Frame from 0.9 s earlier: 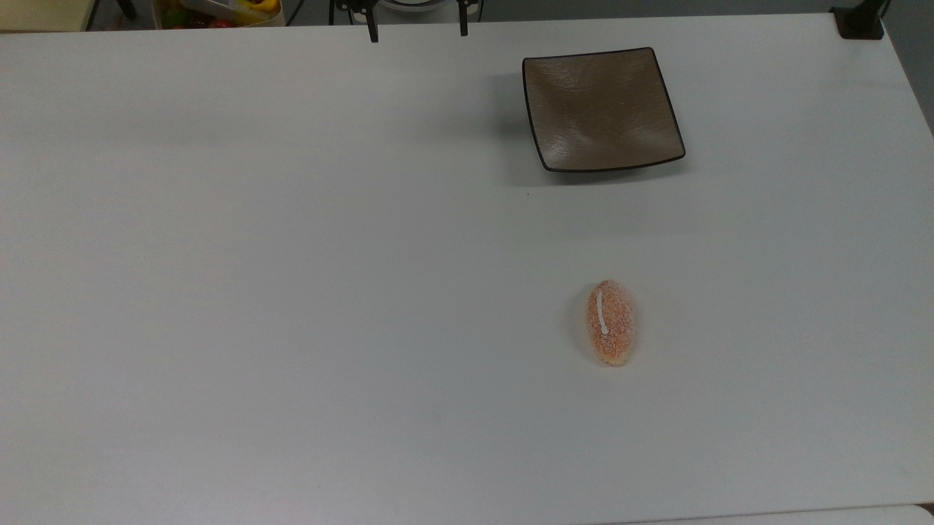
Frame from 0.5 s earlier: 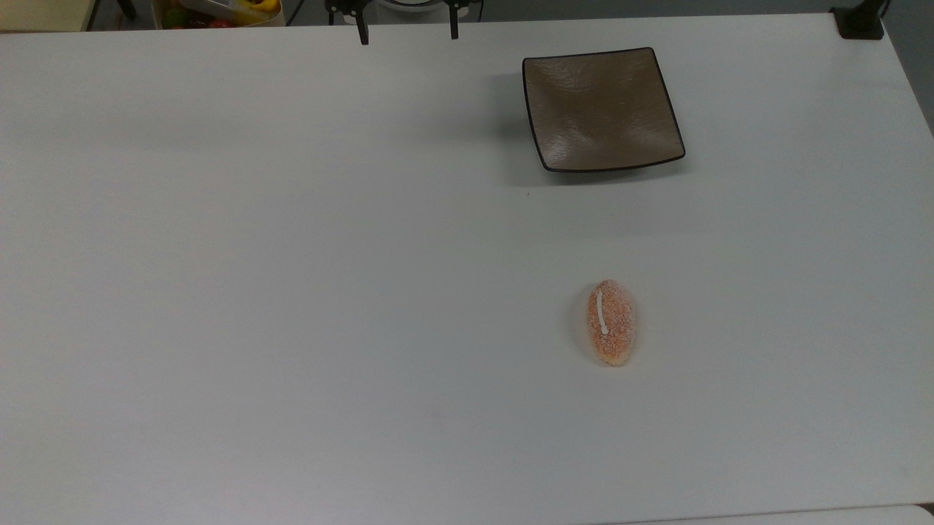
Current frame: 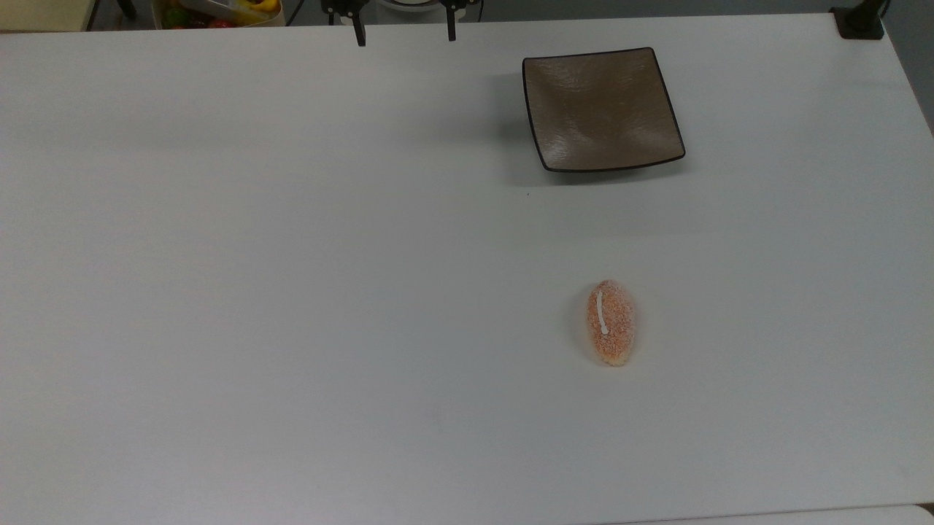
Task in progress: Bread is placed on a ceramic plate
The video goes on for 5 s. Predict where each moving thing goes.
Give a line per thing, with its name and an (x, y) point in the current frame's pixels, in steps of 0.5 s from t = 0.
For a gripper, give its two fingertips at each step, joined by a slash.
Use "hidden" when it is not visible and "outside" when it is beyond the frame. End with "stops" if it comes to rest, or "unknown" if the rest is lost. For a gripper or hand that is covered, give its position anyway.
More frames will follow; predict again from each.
oval bread roll: (610, 322) (610, 322) (610, 322) (610, 322) (610, 322) (610, 322) (610, 322) (610, 322) (613, 323) (617, 325) (599, 289)
gripper: (367, 41)/(448, 37) (396, 46)/(476, 39) (457, 115)/(537, 100) (518, 201)/(594, 184) (576, 236)/(647, 220) (572, 278)/(640, 267) (581, 293)/(645, 282) (577, 316)/(641, 308) (584, 318)/(642, 311) (603, 321)/(625, 319) (585, 285)/(605, 284)

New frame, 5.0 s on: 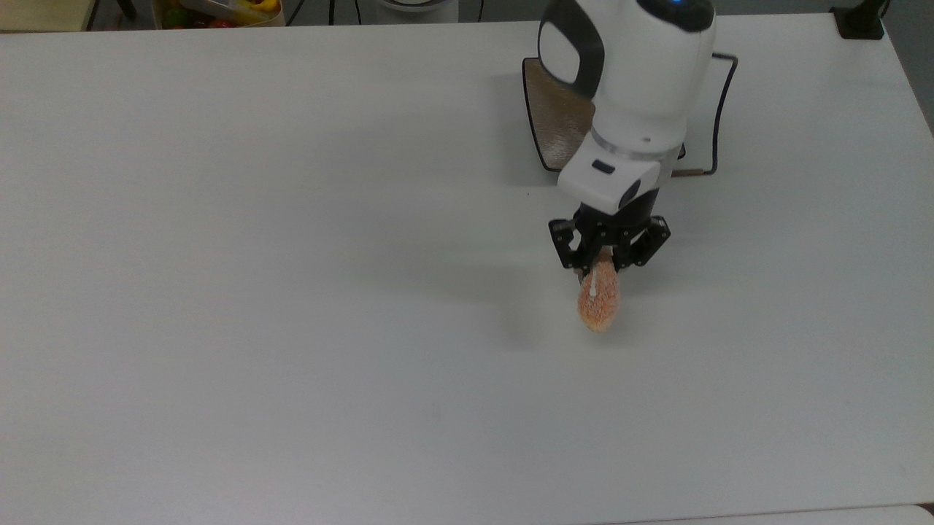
oval bread roll: (598, 287) (572, 168) (554, 76) (570, 58) (604, 82) (610, 113) (606, 115) (598, 116) stops
gripper: (584, 282)/(605, 282) (557, 164)/(579, 165) (540, 63)/(560, 61) (553, 45)/(570, 42) (592, 73)/(607, 69) (598, 105)/(614, 102) (588, 111)/(627, 102) (585, 107)/(639, 96) (553, 79)/(619, 75) (475, 53)/(552, 57) (391, 54)/(472, 58)

